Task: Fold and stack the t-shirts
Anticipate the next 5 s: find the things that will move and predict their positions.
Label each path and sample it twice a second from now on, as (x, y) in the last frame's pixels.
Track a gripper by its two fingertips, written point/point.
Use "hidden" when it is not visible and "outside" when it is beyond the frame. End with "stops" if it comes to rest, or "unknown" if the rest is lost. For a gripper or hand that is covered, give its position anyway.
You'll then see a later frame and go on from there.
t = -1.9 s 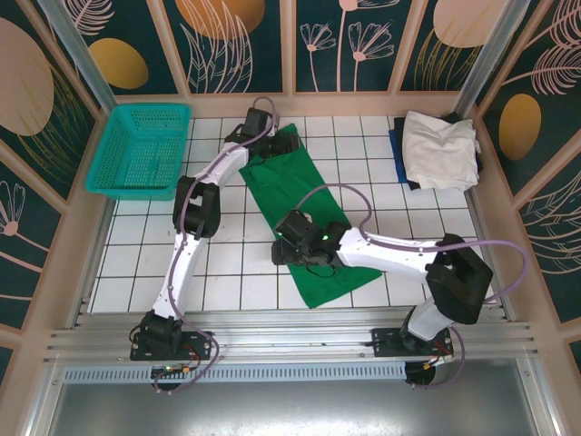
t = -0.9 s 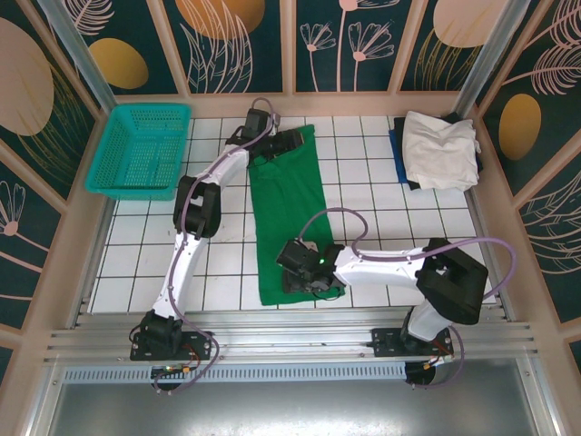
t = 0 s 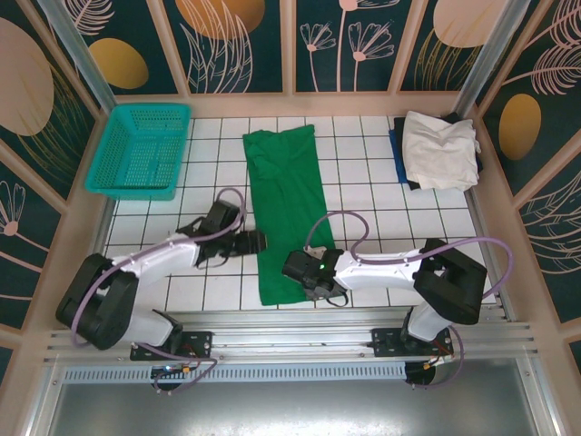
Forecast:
green t-shirt: (292, 219) (292, 219) (292, 220) (292, 220) (291, 221) (290, 221) (290, 222) (290, 224) (289, 218) (288, 207) (287, 196)
left gripper: (265, 246)/(263, 235) (267, 269)/(265, 258) (262, 273)/(261, 264) (259, 273)/(257, 265) (258, 273)/(256, 265) (257, 274)/(255, 265) (255, 275)/(254, 267) (260, 286)/(259, 277) (263, 276)/(261, 268) (261, 251)/(260, 245) (260, 226)/(258, 221)
right gripper: (307, 293)/(307, 285) (307, 293)/(307, 285) (309, 293)/(309, 285) (312, 294)/(312, 285) (310, 294)/(310, 286) (309, 296)/(309, 288) (313, 304)/(313, 297) (318, 302)/(318, 293) (320, 284)/(320, 275) (319, 257)/(319, 250) (319, 230)/(319, 224)

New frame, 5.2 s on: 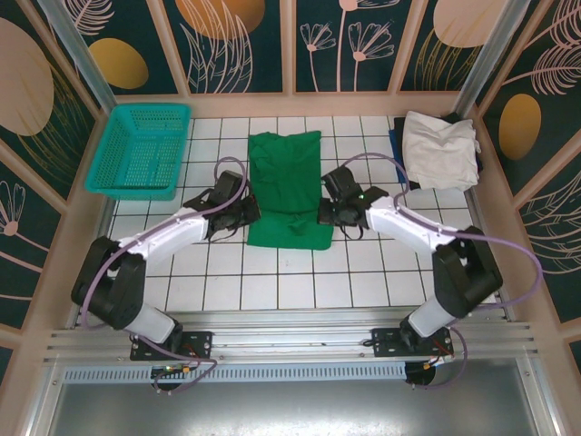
green t-shirt: (287, 192) (286, 189) (286, 188) (286, 188) (286, 188) (286, 188) (286, 189) (286, 189) (286, 190) (285, 198) (283, 215)
left gripper: (260, 216)/(258, 212) (257, 202)/(255, 197) (250, 196)/(248, 189) (243, 193)/(240, 182) (251, 203)/(247, 192) (257, 223)/(254, 213) (252, 235)/(250, 225) (255, 235)/(253, 226) (254, 236)/(253, 231) (250, 244)/(249, 239) (244, 265)/(243, 259)
right gripper: (319, 219)/(319, 213) (310, 196)/(310, 191) (297, 194)/(297, 187) (282, 197)/(282, 187) (284, 196)/(284, 185) (298, 209)/(298, 198) (311, 237)/(312, 226) (316, 243)/(317, 233) (313, 239)/(313, 233) (318, 247)/(318, 242) (320, 268)/(320, 262)

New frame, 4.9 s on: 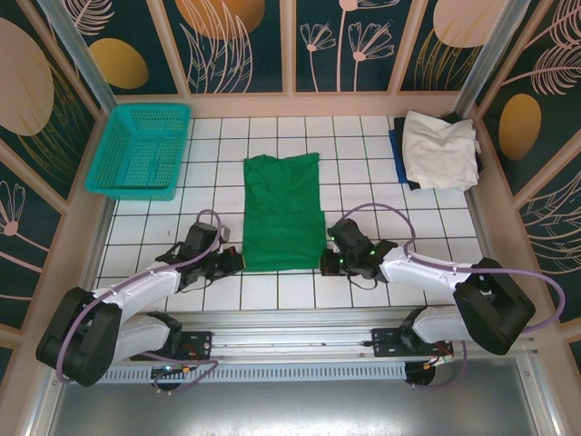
green t-shirt: (283, 214) (282, 216) (281, 218) (281, 208) (283, 187) (283, 185) (283, 183) (282, 182) (277, 207) (284, 223) (283, 228)
left gripper: (244, 264)/(243, 259) (245, 266)/(243, 261) (245, 268)/(243, 263) (252, 241)/(251, 235) (250, 172)/(248, 167) (254, 167)/(252, 163) (258, 163)/(256, 159) (261, 159)/(260, 154) (276, 154)/(274, 144) (292, 174)/(289, 163) (260, 209)/(257, 199)
right gripper: (320, 267)/(320, 262) (317, 269)/(317, 264) (313, 272)/(313, 266) (308, 245)/(308, 240) (316, 179)/(316, 173) (310, 174)/(310, 169) (305, 170)/(305, 165) (300, 165)/(300, 161) (304, 210)/(304, 203) (313, 216)/(314, 206) (301, 237)/(302, 226)

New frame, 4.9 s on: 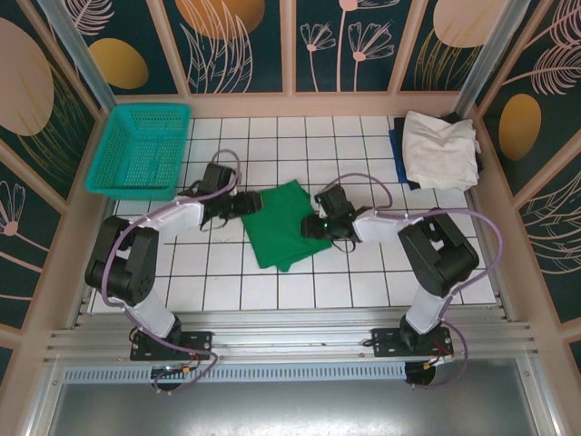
green t-shirt: (285, 225) (278, 233) (276, 233) (271, 233) (270, 233) (270, 233) (289, 226) (320, 213) (334, 203) (408, 152) (420, 142)
left gripper: (261, 206)/(259, 195) (257, 215)/(255, 206) (258, 215)/(255, 206) (259, 214)/(256, 205) (259, 213)/(256, 204) (258, 213)/(255, 204) (253, 208)/(251, 199) (246, 200)/(243, 189) stops
right gripper: (302, 233)/(303, 222) (298, 237)/(300, 227) (294, 226)/(296, 215) (286, 229)/(288, 218) (282, 229)/(284, 220) (287, 231)/(288, 224) (306, 223)/(307, 217) (336, 208)/(337, 203) (345, 192)/(346, 186) (389, 141)/(389, 135) (417, 131)/(418, 125)

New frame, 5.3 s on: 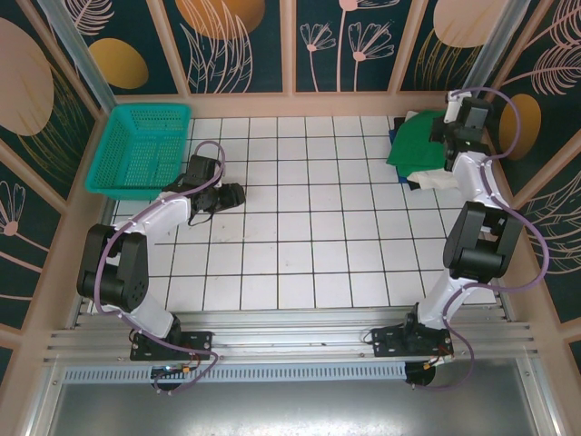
green t-shirt: (425, 144) (425, 147) (428, 141) (439, 144) (437, 144) (438, 143) (440, 143) (440, 144) (442, 149) stops
right gripper: (431, 134)/(432, 128) (442, 144)/(444, 139) (443, 135)/(445, 129) (459, 148)/(461, 143) (452, 144)/(457, 134) (398, 148)/(399, 136) (387, 163)/(386, 151) (398, 156)/(397, 150) (405, 169)/(405, 164) (409, 154)/(409, 144) (406, 128)/(408, 116)

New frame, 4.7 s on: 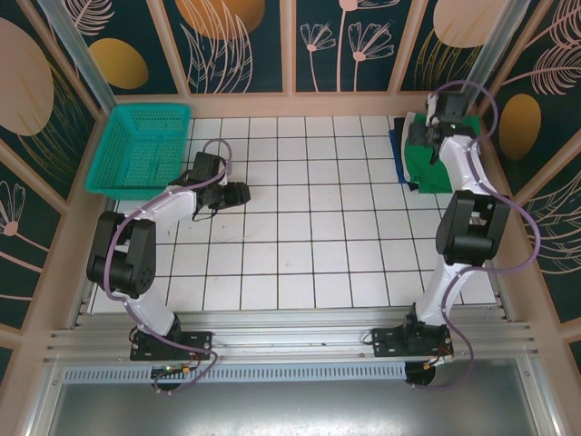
left gripper: (250, 197)/(247, 186) (250, 196)/(247, 185) (250, 196)/(248, 185) (251, 196)/(248, 185) (251, 195)/(248, 184) (251, 196)/(248, 185) (251, 195)/(248, 185) (232, 194)/(218, 188) (210, 193)/(180, 192) (205, 197)/(165, 199) (197, 199)/(153, 202)
right gripper: (409, 140)/(410, 127) (405, 120)/(407, 108) (402, 121)/(402, 114) (388, 127)/(388, 122) (407, 125)/(410, 114) (430, 137)/(436, 126) (430, 125)/(435, 113) (427, 134)/(444, 128) (424, 148)/(454, 150) (402, 188)/(440, 193) (390, 203)/(429, 208)

